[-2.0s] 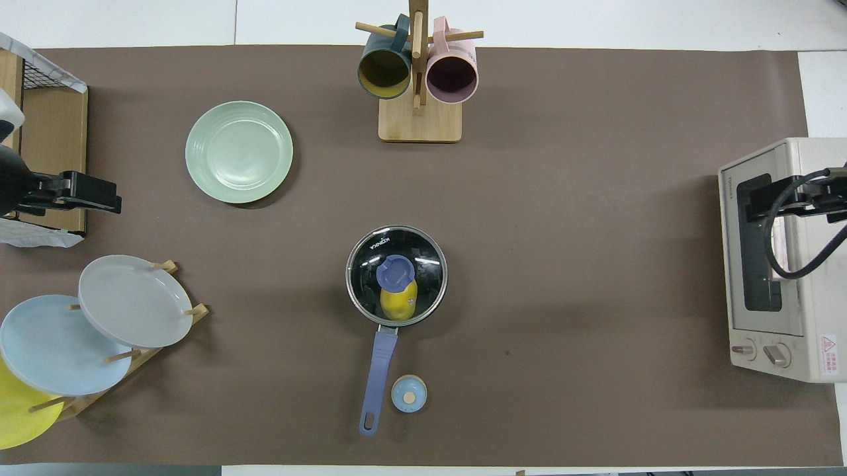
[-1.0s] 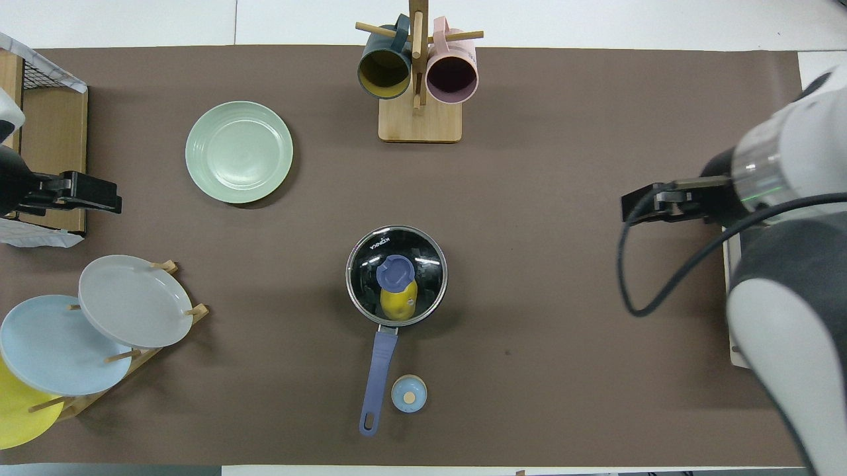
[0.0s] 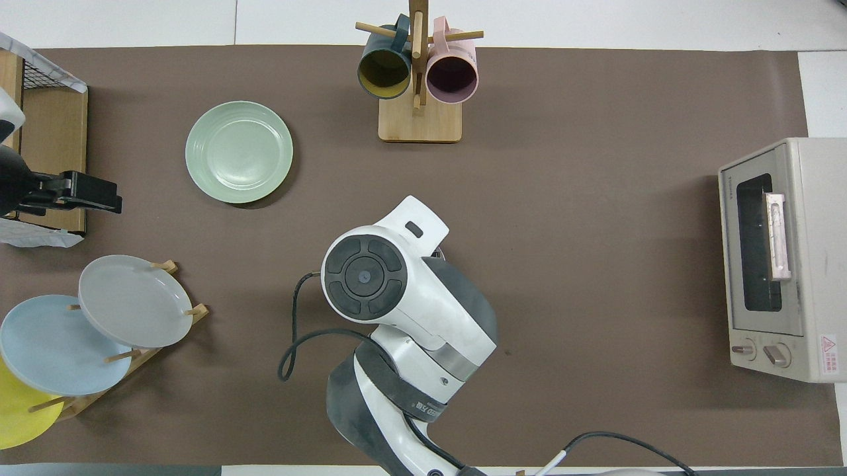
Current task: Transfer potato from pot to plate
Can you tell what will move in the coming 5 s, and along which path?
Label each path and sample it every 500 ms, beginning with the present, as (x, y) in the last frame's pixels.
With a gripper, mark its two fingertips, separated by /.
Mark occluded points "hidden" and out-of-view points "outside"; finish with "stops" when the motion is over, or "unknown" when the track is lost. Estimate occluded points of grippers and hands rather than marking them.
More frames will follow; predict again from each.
glass lid with blue knob: hidden (396, 275) (396, 275) hidden (561, 201) (619, 220) (642, 236) stops
robot's left gripper: (112, 203)/(39, 205) (112, 203)/(40, 205) (113, 203)/(41, 205) (114, 202)/(42, 204) (161, 203)/(91, 201) (322, 241)/(262, 238) (396, 256)/(343, 257) (414, 269)/(364, 272) (415, 279)/(367, 281) (417, 280)/(371, 283) (408, 280)/(379, 282)
robot's right gripper: (416, 261)/(361, 264) (423, 269)/(370, 273) (415, 272)/(379, 275) (439, 247)/(400, 252) (587, 192)/(550, 204) (671, 210)/(638, 223) (670, 230)/(639, 241) (682, 226)/(636, 243) (735, 202)/(674, 215) (797, 208)/(721, 218) (798, 210)/(722, 213)

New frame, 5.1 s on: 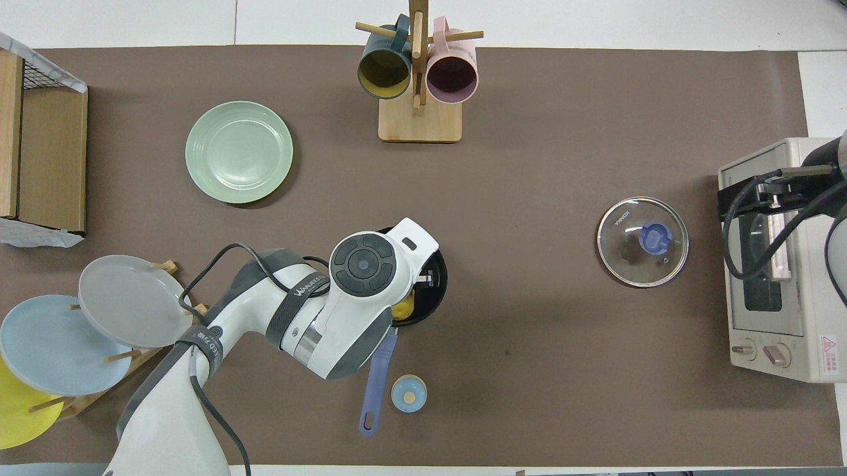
yellow potato: (398, 295) (398, 286) (358, 246) (268, 188) (232, 172) (232, 169) stops
robot's left gripper: (408, 280)/(379, 282) (406, 266)/(376, 270) (369, 216)/(335, 224) (280, 165)/(246, 169) (238, 159)/(208, 156) (244, 156)/(214, 153) (248, 155)/(202, 148) (204, 135)/(152, 130) (127, 152)/(60, 149) (82, 209)/(5, 206) (114, 219)/(40, 219)
robot's right gripper: (800, 210)/(724, 212) (809, 207)/(732, 208) (824, 208)/(747, 207) (823, 208)/(746, 207) (823, 208)/(746, 207) (812, 208)/(738, 207) stops

